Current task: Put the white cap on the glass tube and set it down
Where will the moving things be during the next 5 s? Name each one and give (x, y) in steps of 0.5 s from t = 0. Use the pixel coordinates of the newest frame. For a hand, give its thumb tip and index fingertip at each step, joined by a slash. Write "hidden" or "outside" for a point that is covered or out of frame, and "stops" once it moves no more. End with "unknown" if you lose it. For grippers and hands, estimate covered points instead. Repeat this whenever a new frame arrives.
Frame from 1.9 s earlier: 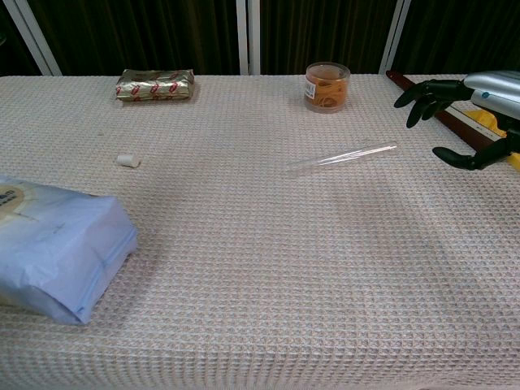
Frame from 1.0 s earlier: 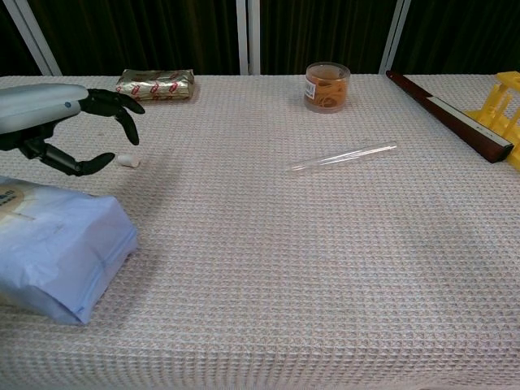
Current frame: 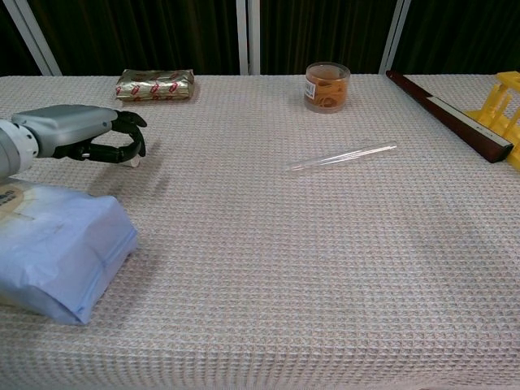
white cap: (128, 161) (112, 158) (111, 156) (111, 156) (111, 156) (112, 157) (97, 133) (84, 107) (83, 106) (81, 107) (80, 110)
left robot hand: (138, 145)/(142, 155) (103, 141)/(108, 150) (102, 124)/(107, 135) (109, 151)/(117, 141) (110, 160)/(118, 145) (108, 158)/(114, 146) (90, 134)/(97, 122) (76, 109)/(84, 95) (73, 107)/(83, 93) (72, 109)/(82, 96) (71, 112)/(80, 98)
right robot hand: outside outside outside outside outside outside outside (396, 156)/(370, 124) (356, 160)/(340, 141) (344, 163)/(334, 150) (339, 163)/(332, 151)

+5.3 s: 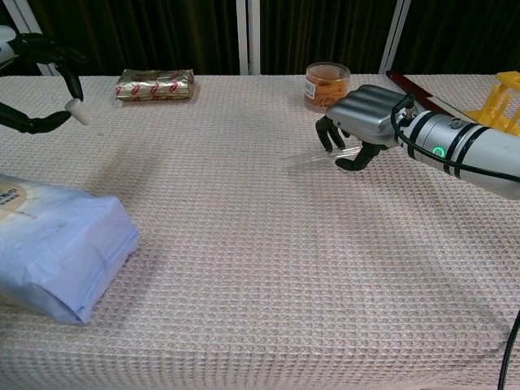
white cap: (79, 111) (76, 78) (111, 28) (146, 9) (159, 15) (164, 18) (163, 21) (163, 25) (167, 29) (183, 44) (219, 95)
clear glass tube: (339, 154) (327, 128) (291, 97) (254, 85) (237, 83) (230, 83) (227, 85) (224, 86) (223, 86) (242, 91) (283, 115)
left robot hand: (70, 114)/(80, 100) (65, 81)/(73, 65) (98, 29)/(102, 18) (132, 10)/(137, 0) (146, 16)/(152, 0) (151, 20)/(157, 0) (150, 25)/(156, 3) (150, 29)/(158, 8) (152, 29)/(159, 8) (142, 17)/(143, 0) (95, 11)/(91, 0)
right robot hand: (336, 162)/(330, 150) (326, 136)/(321, 122) (293, 109)/(290, 94) (257, 97)/(256, 83) (239, 95)/(238, 81) (232, 96)/(232, 82) (230, 97)/(229, 84) (226, 97)/(226, 83) (225, 96)/(225, 83) (243, 101)/(242, 88) (281, 123)/(278, 110)

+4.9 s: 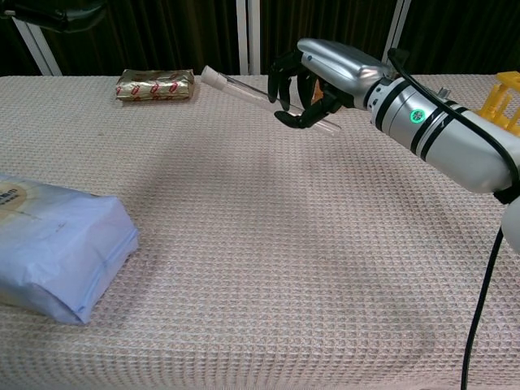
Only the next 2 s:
white cap: (214, 78) (232, 145) (234, 170) stops
clear glass tube: (277, 106) (294, 144) (295, 162) stops
left robot hand: (105, 5)/(102, 0) (72, 25)/(64, 0) (56, 29)/(47, 0) (43, 28)/(32, 0) outside
right robot hand: (275, 114)/(272, 101) (293, 151)/(288, 139) (300, 170)/(282, 143) (365, 142)/(331, 80) outside

